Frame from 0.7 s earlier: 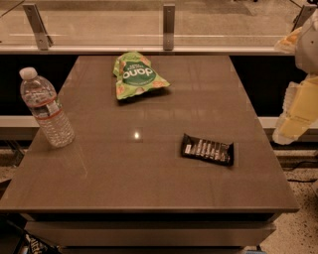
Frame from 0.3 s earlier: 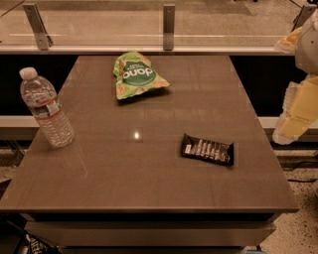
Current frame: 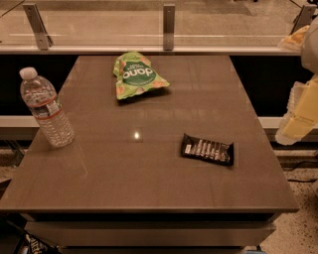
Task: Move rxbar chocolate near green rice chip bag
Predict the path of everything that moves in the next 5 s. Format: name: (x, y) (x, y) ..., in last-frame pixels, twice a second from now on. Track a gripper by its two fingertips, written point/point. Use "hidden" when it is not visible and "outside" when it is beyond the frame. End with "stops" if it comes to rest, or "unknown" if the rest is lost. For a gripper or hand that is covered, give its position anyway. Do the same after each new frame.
white gripper with yellow fingers: (280, 45)/(282, 140) (289, 56)/(288, 150) (289, 68)/(287, 158) (283, 77)/(281, 162) (276, 80)/(275, 162) (273, 82)/(269, 162) (269, 92)/(263, 170) (262, 104)/(255, 179) (250, 112)/(245, 185) (239, 119)/(236, 189) (230, 123)/(227, 192)

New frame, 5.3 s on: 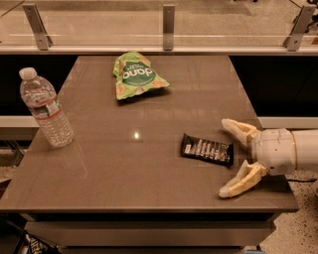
black rxbar chocolate bar: (207, 150) (207, 150) (207, 150) (207, 150) (208, 151) (207, 155) (207, 155) (206, 156) (202, 163) (198, 180) (198, 180)
white gripper with yellow fingers: (224, 122)/(222, 193) (214, 120)/(211, 189) (206, 123)/(204, 181) (199, 134)/(197, 164) (196, 140)/(196, 156) (196, 144)/(196, 149) (195, 144)/(195, 149) (193, 144)/(193, 149) (192, 135)/(191, 161) (202, 114)/(201, 186) (203, 107)/(202, 179)

